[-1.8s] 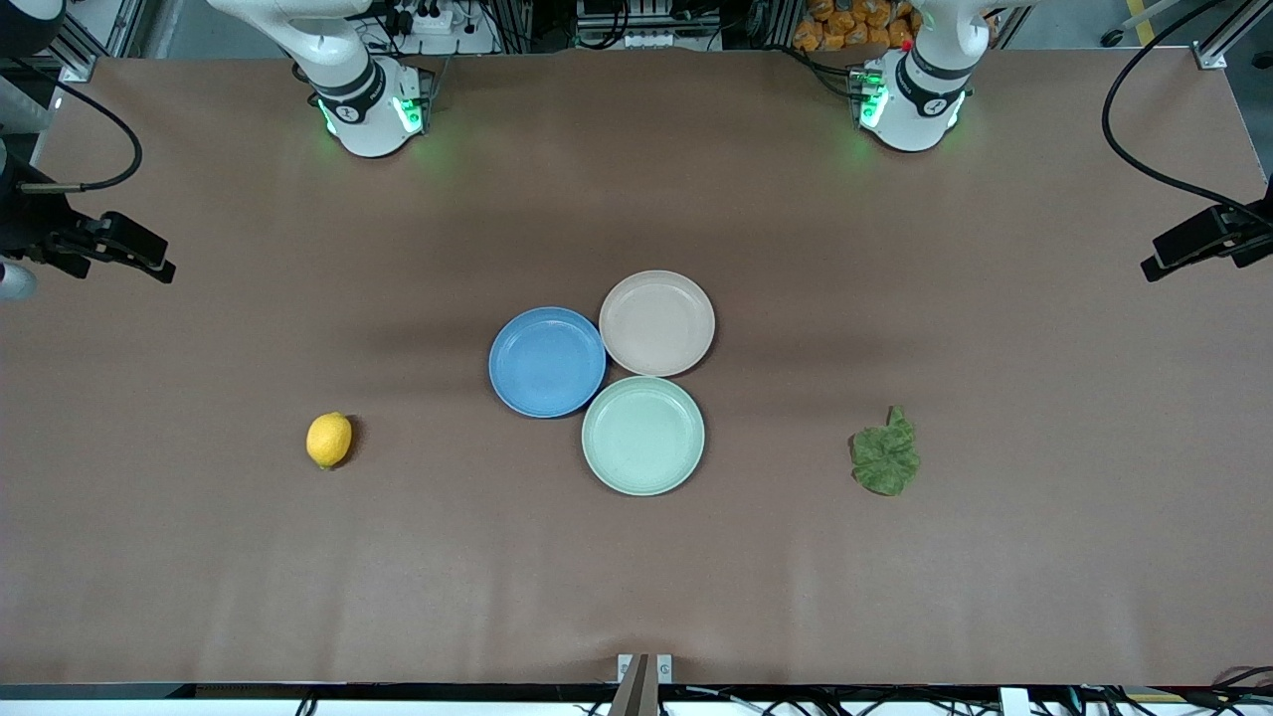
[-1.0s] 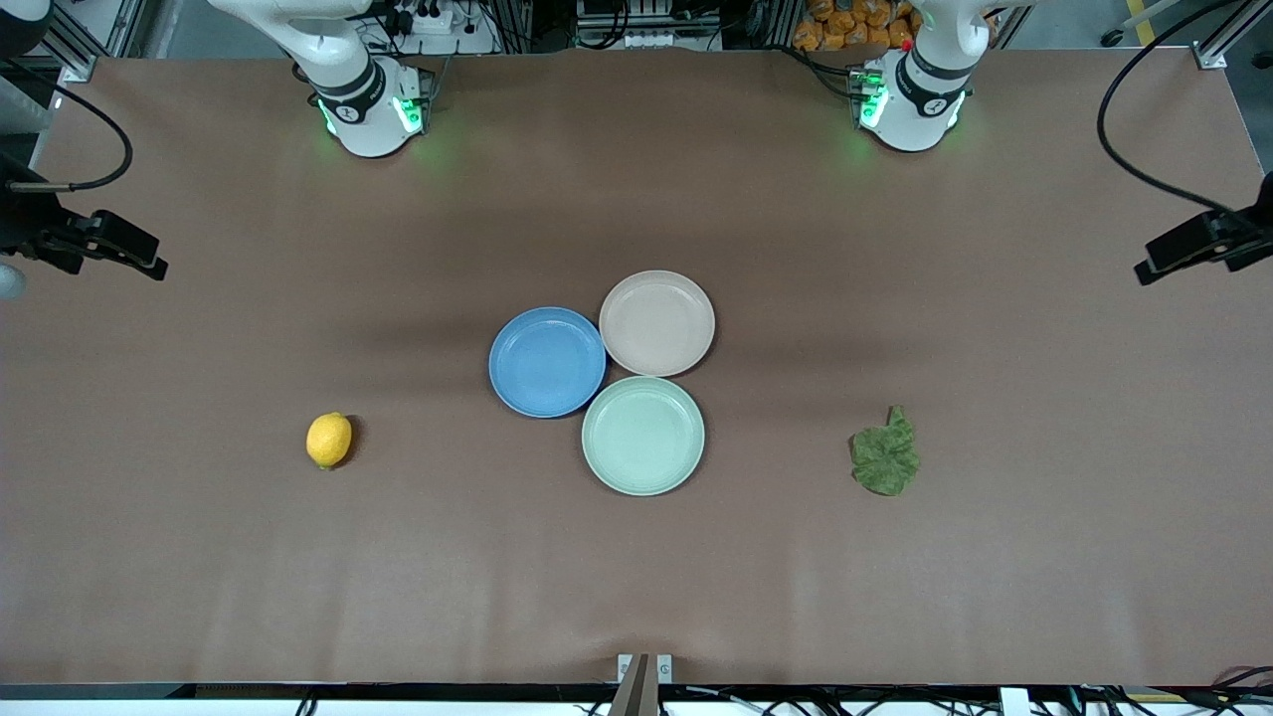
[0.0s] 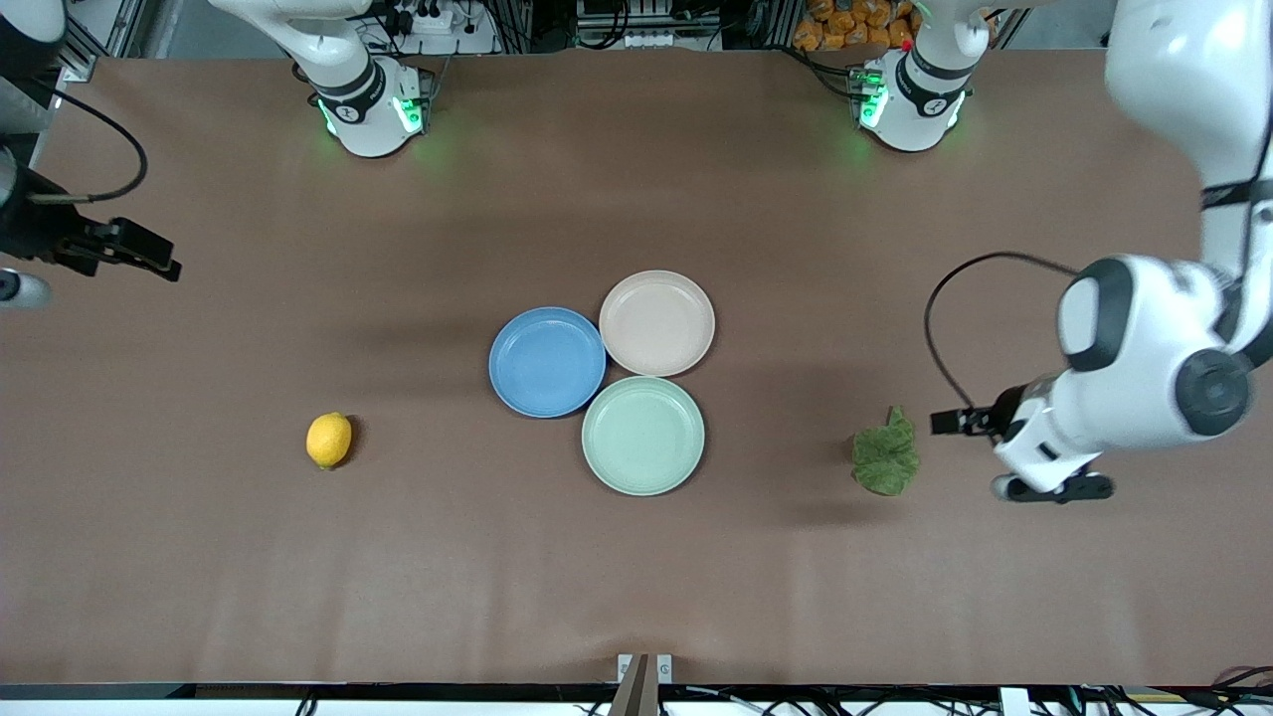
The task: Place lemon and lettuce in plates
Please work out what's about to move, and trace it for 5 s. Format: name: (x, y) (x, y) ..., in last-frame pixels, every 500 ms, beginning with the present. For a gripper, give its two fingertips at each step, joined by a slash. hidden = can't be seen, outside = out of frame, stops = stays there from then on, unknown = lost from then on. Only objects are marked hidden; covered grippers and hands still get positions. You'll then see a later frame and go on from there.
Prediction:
yellow lemon: (328, 440) (328, 440) (328, 440) (328, 440) (328, 440) (328, 440) (333, 440) (344, 441) (438, 424) (524, 399) (566, 375)
green lettuce leaf: (885, 453) (885, 453) (885, 453) (885, 453) (885, 453) (888, 453) (889, 450) (886, 448) (837, 401) (776, 351) (719, 317)
robot's left gripper: (936, 428)/(996, 426) (882, 450)/(935, 450) (873, 453)/(926, 454) (873, 458)/(925, 458) (878, 460)/(925, 461) (888, 461)/(912, 461) (894, 463)/(902, 464) (899, 459)/(900, 459) (853, 416)/(854, 416) (757, 345)/(758, 345) (714, 322)/(715, 322)
robot's right gripper: (99, 269)/(175, 274) (159, 312)/(229, 314) (218, 349)/(280, 350) (264, 372)/(320, 373) (284, 404)/(336, 406) (298, 420)/(349, 422) (308, 432)/(346, 434) (322, 432)/(356, 435) (417, 417)/(452, 426) (529, 383)/(563, 391) (552, 359)/(585, 367)

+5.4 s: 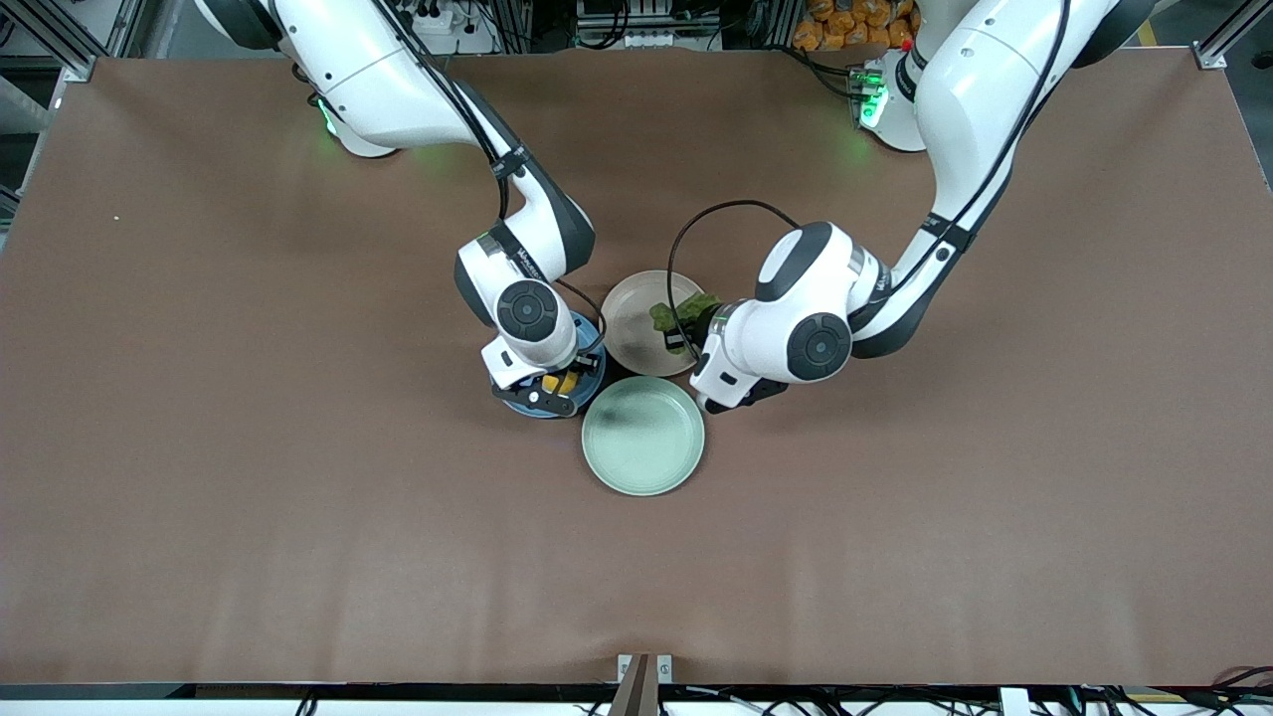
green lettuce leaf: (686, 322) (674, 322) (666, 325) (659, 328) stops
robot's left gripper: (681, 325)/(682, 325) (670, 324)/(671, 324) (663, 323)/(664, 323) (648, 327)/(672, 318) (703, 371)/(752, 354) (867, 412)/(922, 401) (978, 403)/(1045, 394) (1114, 406)/(1187, 393) (1145, 393)/(1220, 377) (1138, 364)/(1218, 347) (1159, 343)/(1239, 324)
robot's right gripper: (544, 359)/(579, 368) (506, 369)/(556, 387) (426, 391)/(480, 415) (358, 422)/(414, 448) (266, 421)/(326, 450) (189, 411)/(262, 430) (116, 394)/(199, 403) (18, 330)/(114, 335) (7, 281)/(98, 281) (25, 274)/(109, 272) (73, 285)/(150, 283)

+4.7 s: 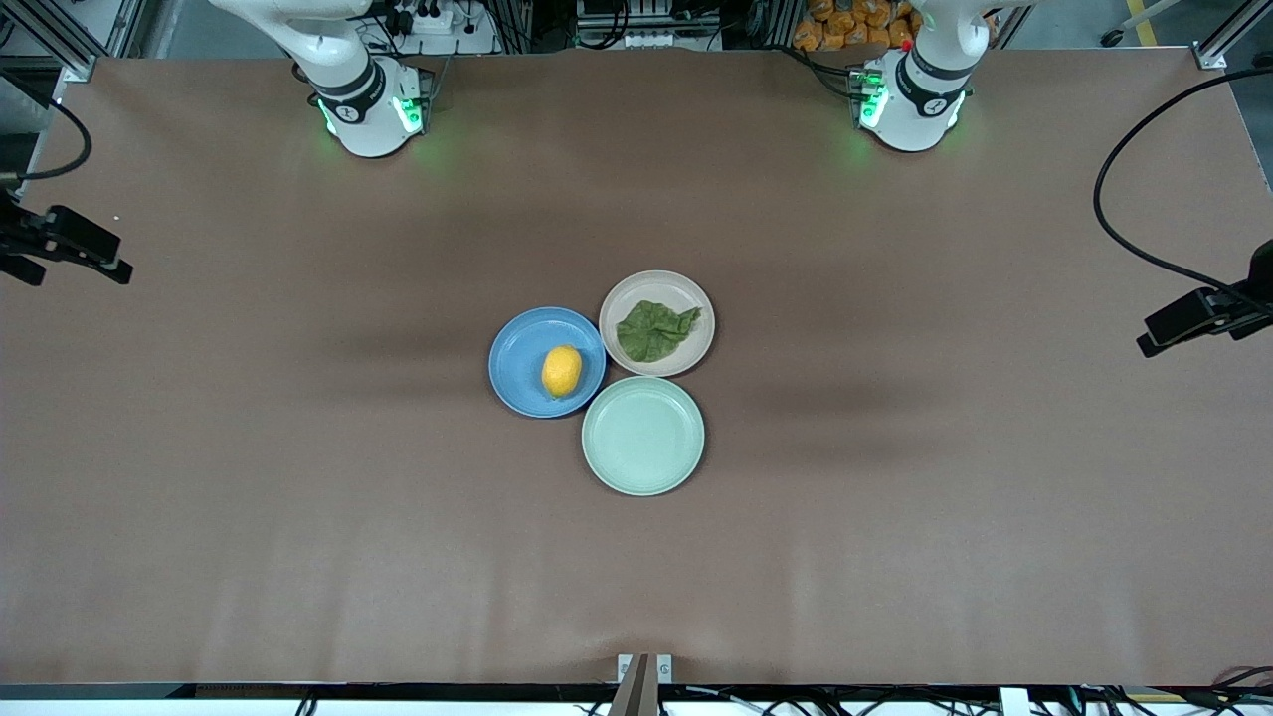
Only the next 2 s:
robot's right gripper: (46, 278)/(127, 277) (79, 286)/(156, 284) stops

